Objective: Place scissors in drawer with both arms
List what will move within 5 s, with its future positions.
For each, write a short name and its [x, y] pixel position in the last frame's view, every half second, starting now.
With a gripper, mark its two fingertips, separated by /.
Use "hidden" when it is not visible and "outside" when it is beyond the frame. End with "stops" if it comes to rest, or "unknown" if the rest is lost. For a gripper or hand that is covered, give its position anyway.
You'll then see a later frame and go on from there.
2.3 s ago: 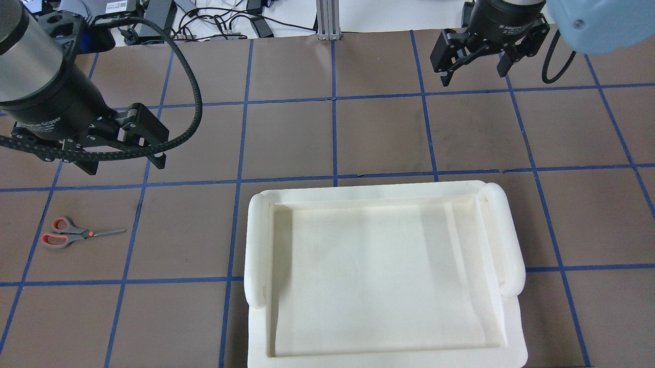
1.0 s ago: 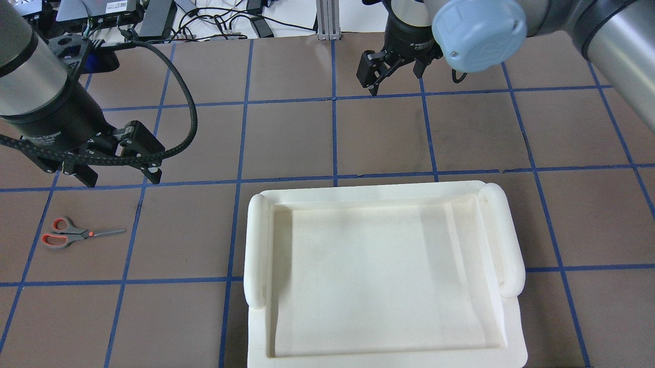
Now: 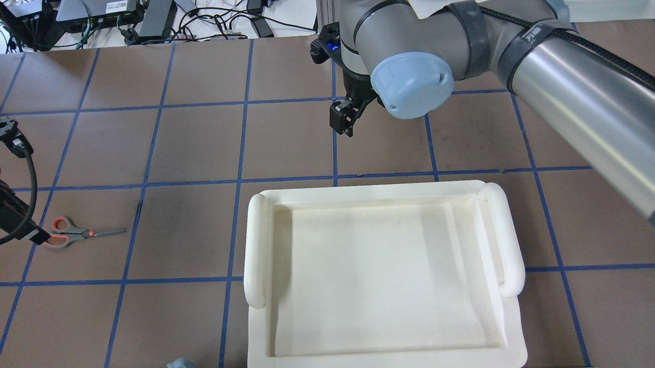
robot's left gripper: [30, 215]/[48, 239] [13, 209]/[6, 245] [36, 195]/[25, 231] [58, 198]/[47, 234] [55, 196]/[46, 231] [64, 200]/[54, 234] [79, 212]/[68, 246] [85, 218]/[73, 251] [84, 221]/[73, 254] [88, 222]/[77, 253] [86, 230]/[81, 245]
robot's right gripper: [349, 132]/[382, 106] [365, 141]/[388, 106] [363, 148]/[379, 111] [363, 161]/[372, 124] [354, 179]/[360, 143] [363, 193]/[364, 160] [363, 194]/[365, 162] [362, 198]/[364, 166] [362, 203]/[365, 172] [362, 208]/[367, 177] [362, 208]/[367, 178]

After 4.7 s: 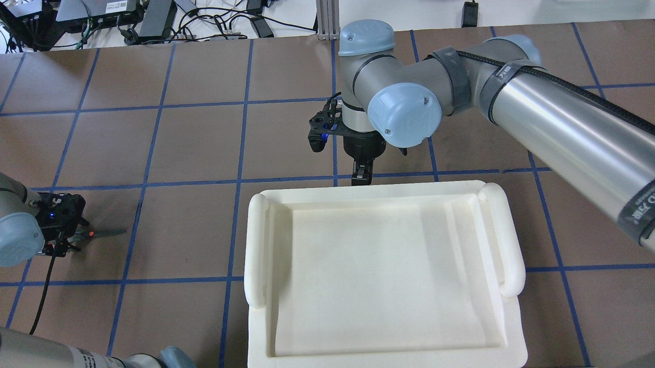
orange-handled scissors: [78, 233] [75, 234] [69, 228] [63, 198] [57, 167] [68, 138] [123, 121] [184, 115] [223, 118] [236, 122] [239, 123]
wooden drawer with white handle: hidden hidden hidden hidden hidden [360, 203] [362, 196] [362, 188] [362, 185] [362, 179] [362, 176]
robot's left gripper: [88, 224]/[78, 251] [85, 230]/[81, 244] [78, 223]/[73, 237] [55, 205]/[50, 220] [45, 176]/[39, 191] [74, 132]/[68, 148] [134, 114]/[131, 131] [193, 112]/[194, 128] [227, 114]/[228, 131] [241, 119]/[243, 136] [244, 120]/[246, 137]
robot's right gripper: [362, 208]/[367, 178] [362, 207]/[367, 177] [359, 201]/[362, 170] [358, 186]/[359, 155] [361, 176]/[361, 145] [357, 162]/[357, 132] [361, 153]/[359, 124] [365, 147]/[363, 117] [365, 143]/[363, 115] [365, 138]/[363, 109] [366, 134]/[364, 106]

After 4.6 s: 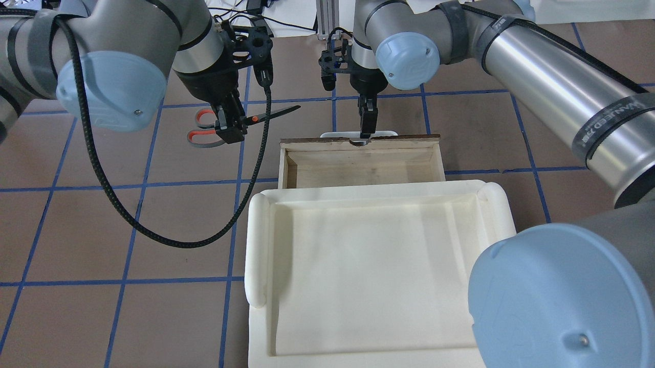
orange-handled scissors: [237, 123] [239, 123] [240, 124] [242, 126] [260, 132] [299, 141] [335, 152] [344, 164] [351, 172] [356, 178] [359, 185]
robot's left gripper: [242, 119]/[244, 136] [244, 121]/[246, 137] [244, 122]/[246, 138] [245, 123]/[248, 139] [260, 128]/[263, 144] [302, 136]/[306, 152] [334, 149]/[338, 164] [345, 162]/[349, 177] [350, 170]/[353, 185] [353, 180]/[356, 194] [356, 185]/[360, 199]
robot's right gripper: [365, 137]/[363, 109] [367, 134]/[364, 105] [369, 125]/[366, 97] [376, 116]/[373, 86] [442, 88]/[442, 57] [521, 91]/[529, 60] [521, 92]/[548, 68] [524, 88]/[558, 66] [520, 82]/[562, 69] [517, 70]/[565, 63] [511, 72]/[560, 67]

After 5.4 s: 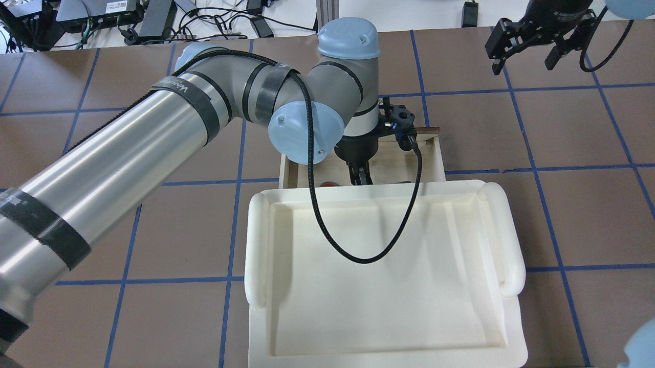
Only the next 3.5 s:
robot's left gripper: [358, 185]/[362, 202] [358, 175]/[366, 205] [353, 157]/[368, 190] [309, 116]/[342, 145] [216, 86]/[264, 99] [158, 85]/[215, 88] [149, 96]/[207, 90] [151, 100]/[208, 93]
robot's right gripper: [498, 71]/[547, 66] [492, 69]/[542, 64] [470, 66]/[521, 60] [451, 70]/[505, 62] [450, 74]/[505, 66] [449, 77]/[503, 69] [446, 79]/[500, 71] [445, 81]/[498, 73]

